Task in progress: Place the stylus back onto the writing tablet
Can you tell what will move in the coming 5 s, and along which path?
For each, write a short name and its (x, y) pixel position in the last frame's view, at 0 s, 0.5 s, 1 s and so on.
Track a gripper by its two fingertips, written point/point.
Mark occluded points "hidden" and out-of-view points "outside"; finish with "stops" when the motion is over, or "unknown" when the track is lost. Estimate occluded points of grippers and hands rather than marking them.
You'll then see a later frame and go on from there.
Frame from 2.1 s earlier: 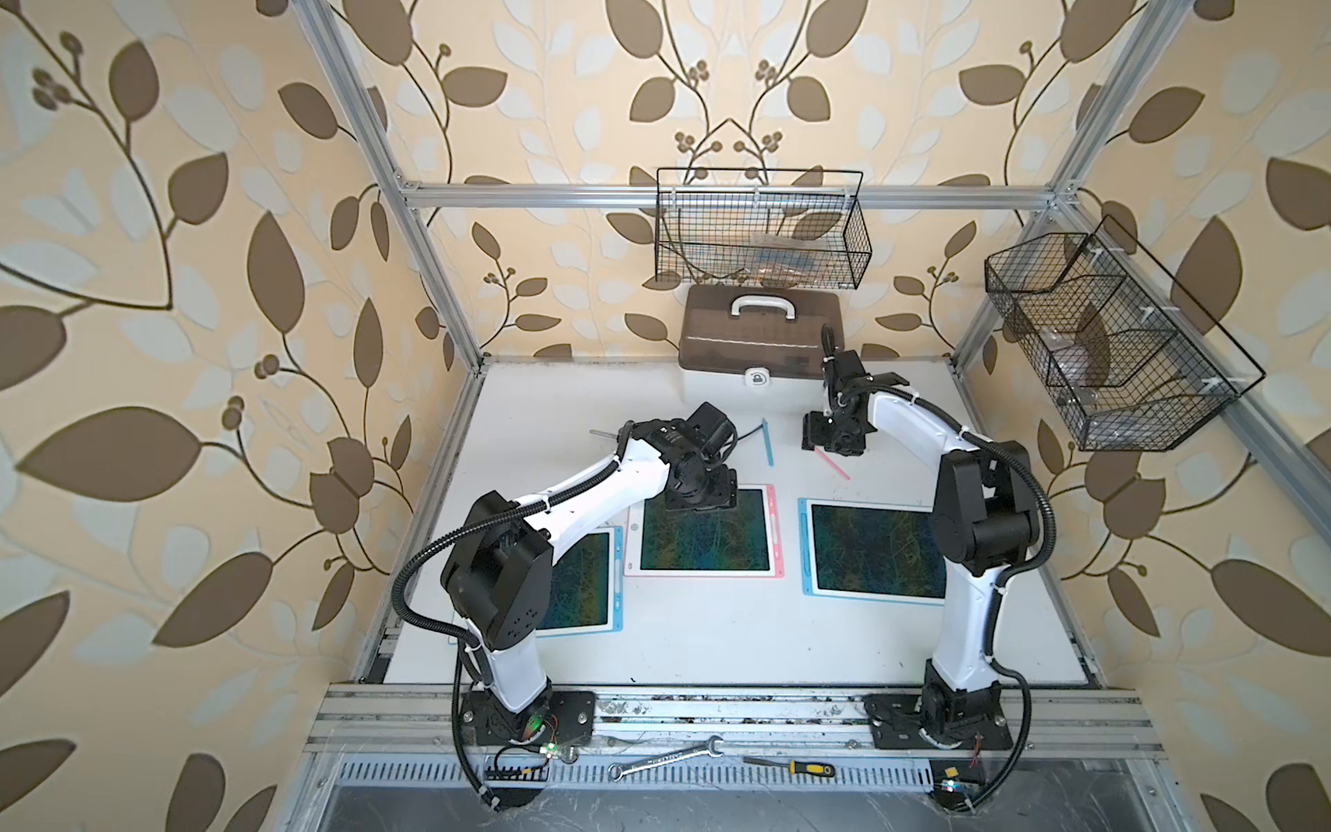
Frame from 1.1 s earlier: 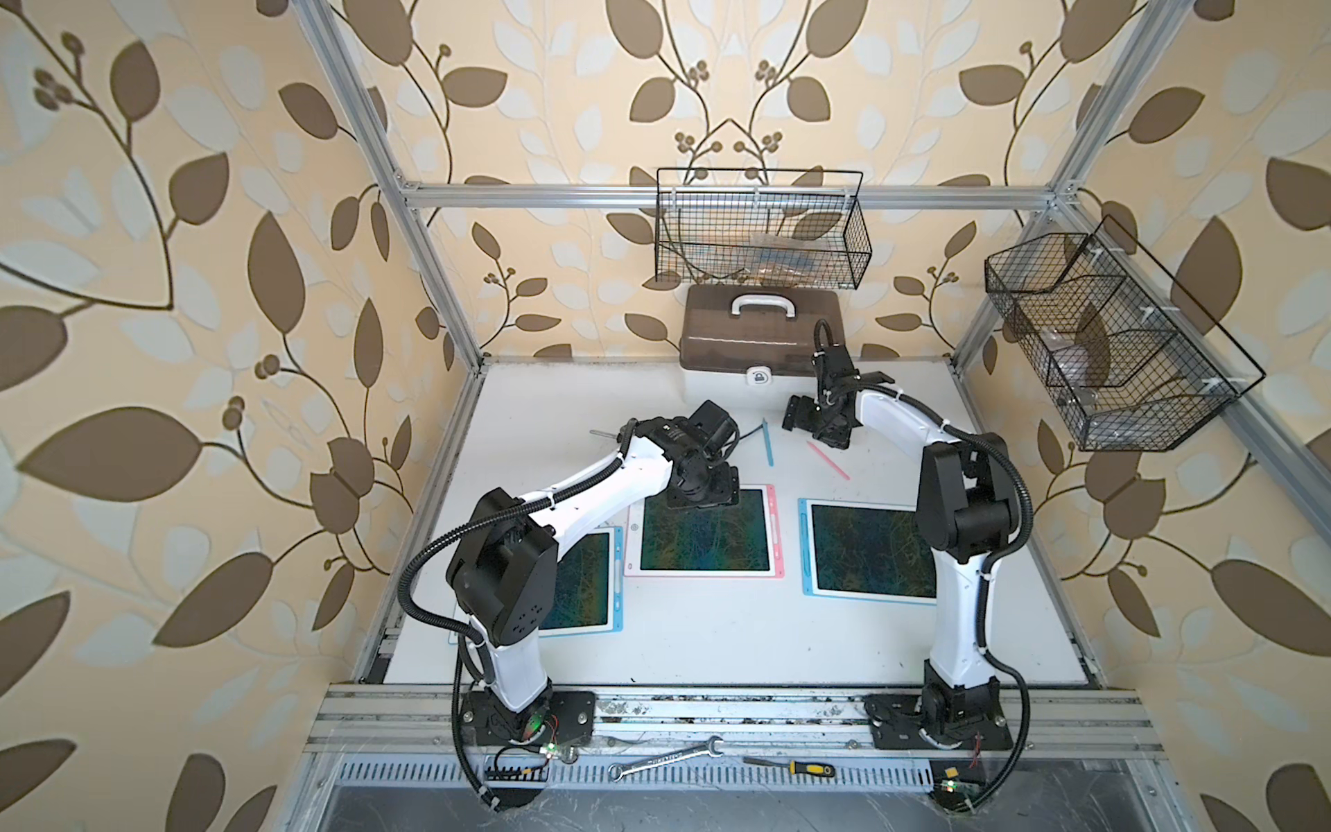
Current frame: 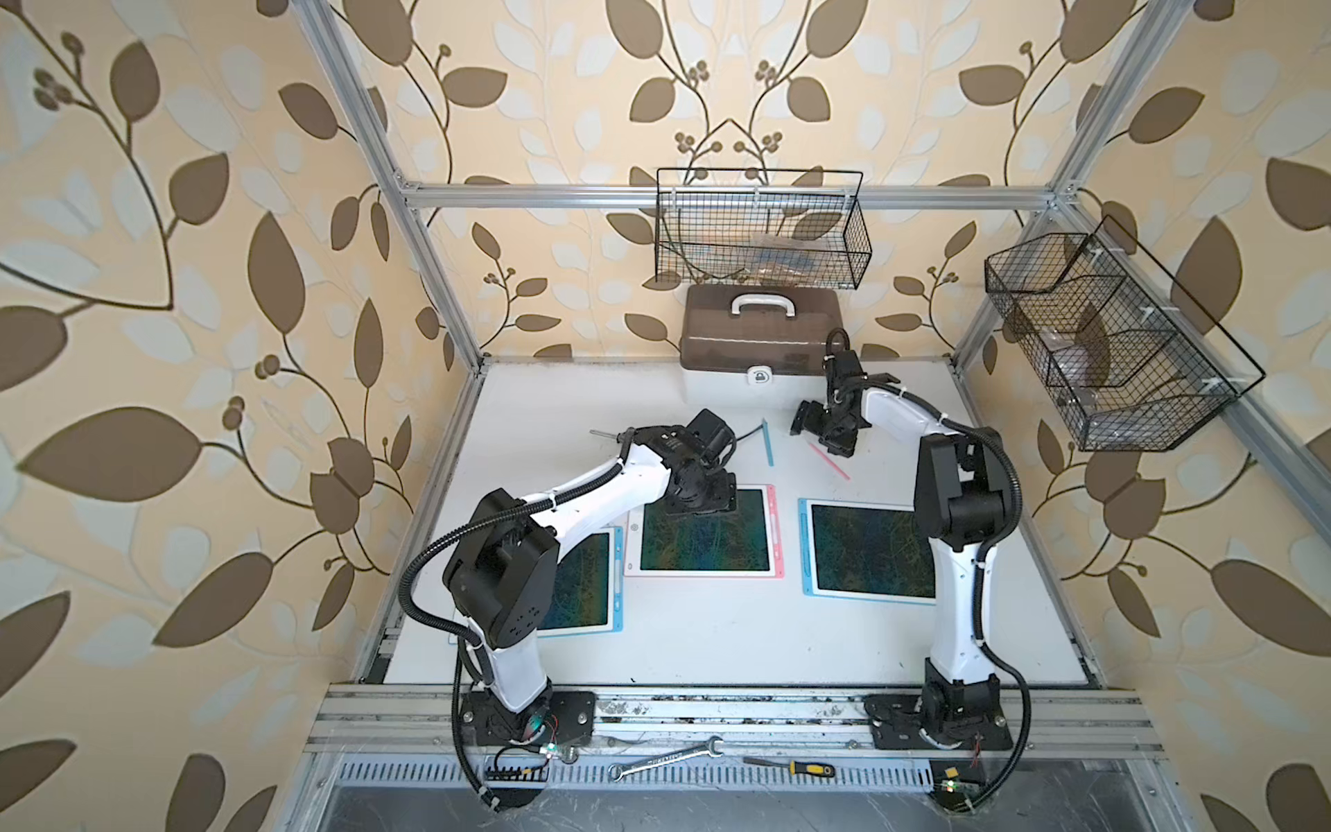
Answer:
robot's right gripper: (793, 432)/(827, 448) (792, 435)/(825, 451) (789, 442)/(822, 459) (801, 441)/(836, 450) (821, 462)/(857, 461) (826, 469)/(849, 468) (829, 477)/(840, 476) (822, 485)/(825, 484) (821, 494)/(825, 493) (808, 471)/(824, 468) (799, 442)/(821, 439)

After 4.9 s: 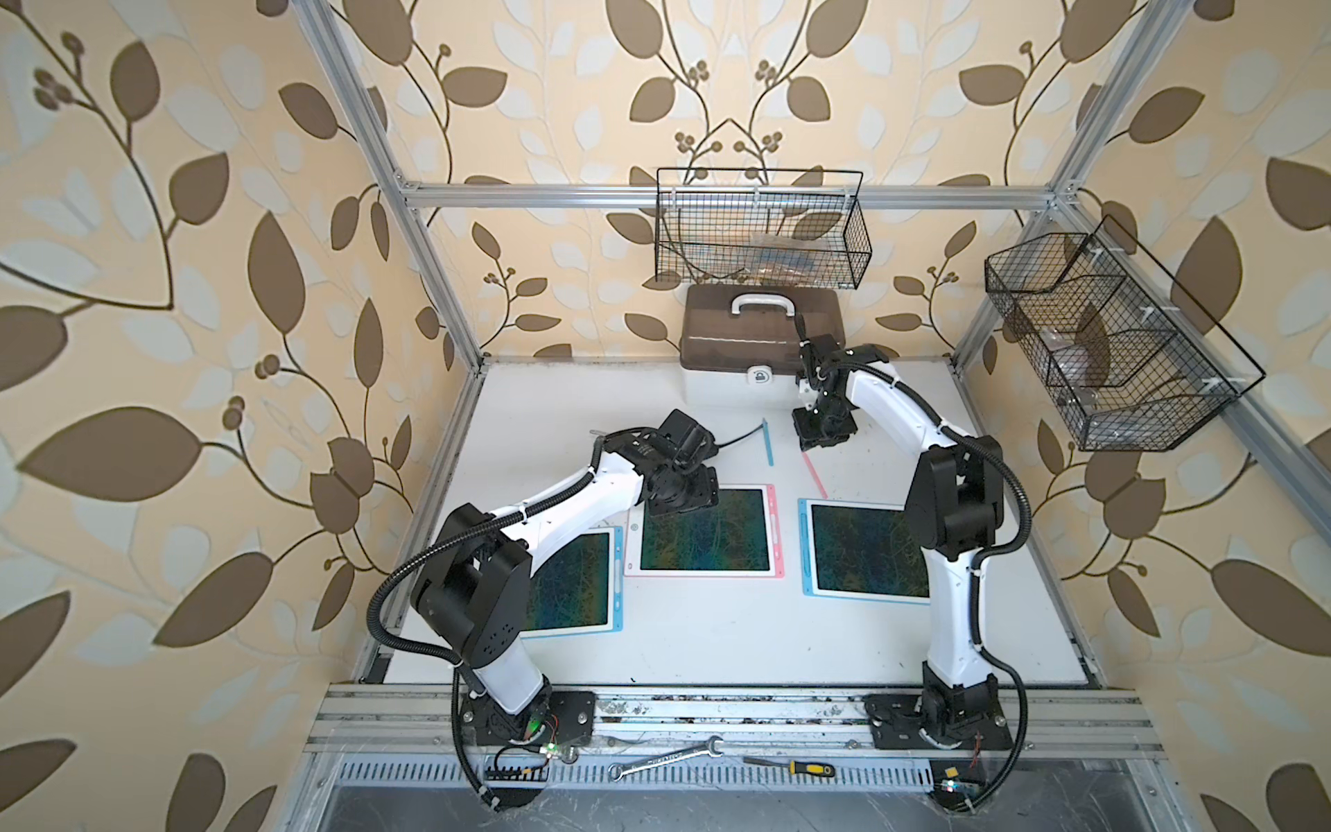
robot's left gripper: (680, 508)/(718, 500) (679, 510)/(717, 501) (679, 510)/(717, 501) (682, 506)/(720, 497) (684, 505)/(721, 496) (682, 508)/(719, 499) (679, 514)/(716, 505) (666, 533)/(704, 525) (643, 584)/(683, 579) (635, 599)/(674, 592) (621, 600)/(660, 589)
robot's right gripper: (803, 447)/(820, 445) (796, 447)/(826, 443) (788, 453)/(818, 449) (793, 469)/(822, 470) (777, 474)/(805, 473) (758, 488)/(784, 484) (758, 500)/(783, 496) (756, 493)/(788, 490) (756, 519)/(790, 520) (755, 540)/(790, 544) (745, 542)/(779, 545)

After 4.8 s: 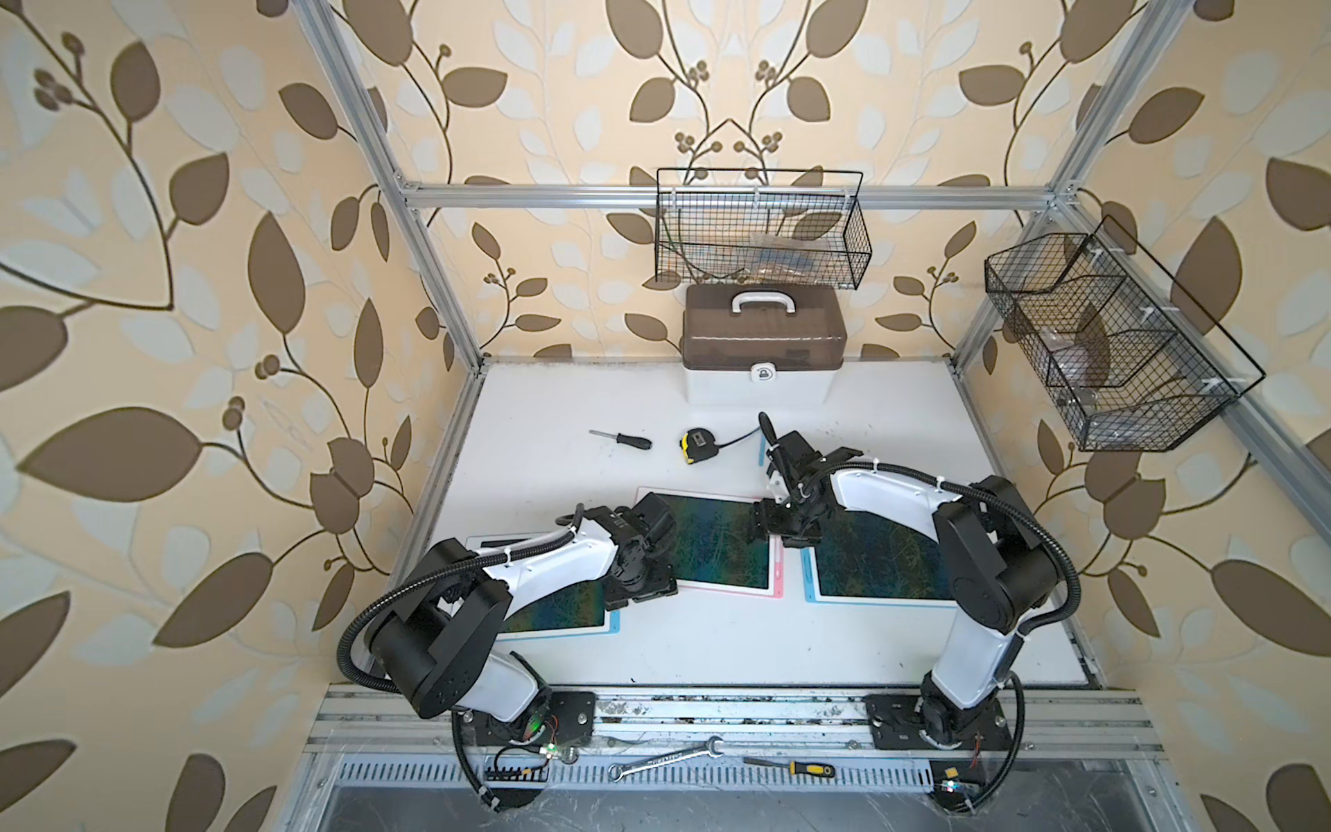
pink-edged writing tablet: (705, 543) (685, 541) stops
blue-edged writing tablet: (882, 555) (882, 555) (882, 555) (884, 556) (911, 560) (930, 564) (933, 565) (937, 566) stops
blue-edged writing tablet: (541, 584) (513, 584) stops
robot's left gripper: (628, 600)/(667, 590) (594, 611)/(632, 595) (598, 588)/(638, 573) (606, 550)/(646, 536) (618, 530)/(658, 518) (624, 529)/(664, 518) (631, 526)/(670, 514) stops
robot's right gripper: (748, 541)/(782, 545) (730, 541)/(763, 542) (736, 524)/(769, 529) (754, 534)/(788, 539) (798, 525)/(832, 536) (779, 490)/(813, 498) (792, 541)/(827, 550) (812, 556)/(848, 569) (822, 554)/(859, 567) (764, 469)/(798, 478) (734, 478)/(766, 486)

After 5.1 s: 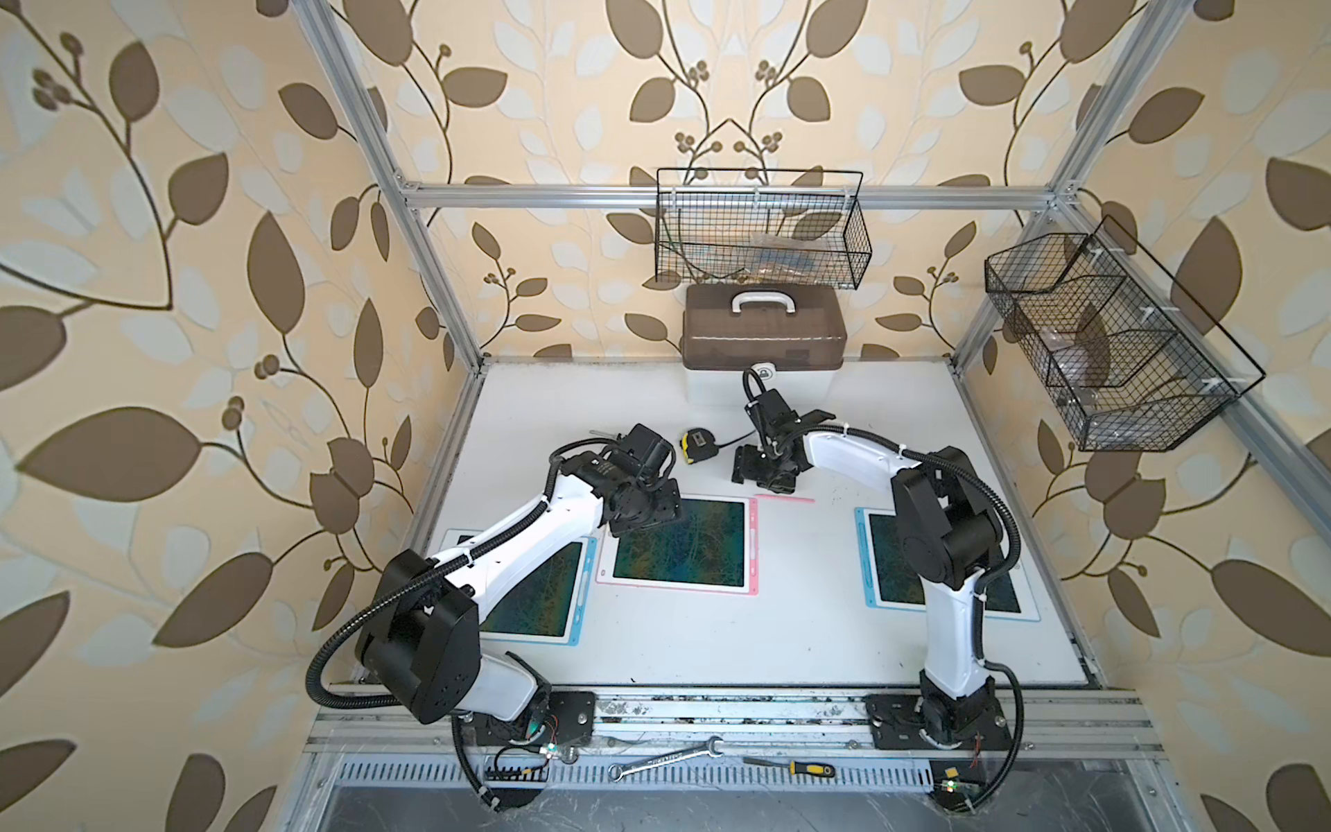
pink stylus: (784, 497) (786, 514) (786, 522) (786, 522) (780, 526) (782, 530) (779, 535) stops
robot's right gripper: (734, 478)/(766, 486) (741, 492)/(771, 499) (757, 510)/(784, 516) (769, 514)/(788, 516) (775, 513)/(778, 513) (778, 515)/(779, 515) (774, 519)/(775, 519) stops

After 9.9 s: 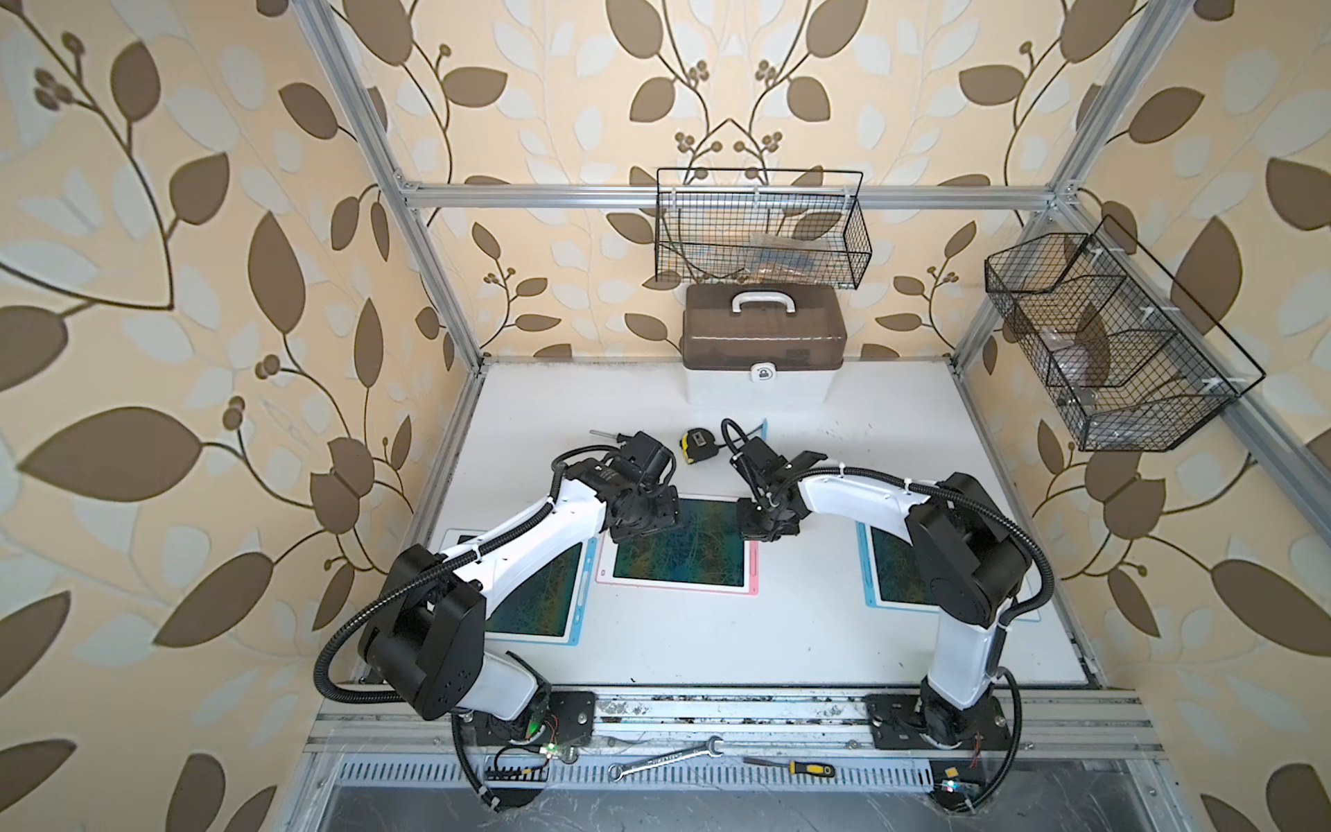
blue-edged writing tablet: (946, 564) (946, 564) (946, 564) (946, 564) (946, 564) (946, 564) (946, 564) (946, 564) (944, 561) (924, 532) (904, 507)
robot's left gripper: (639, 526)/(677, 517) (637, 530)/(675, 520) (636, 531)/(674, 521) (636, 532)/(674, 522) (636, 532)/(674, 522) (636, 533)/(674, 523) (650, 526)/(692, 519) stops
robot's right gripper: (752, 535)/(753, 535) (753, 536)/(753, 536) (752, 538)/(755, 538) (753, 539)/(753, 539) (750, 539)/(759, 538) (768, 519)/(792, 522) (858, 543)/(888, 565) (934, 568)/(960, 608) (945, 577)/(969, 618) (929, 549)/(954, 586) (905, 517)/(928, 551)

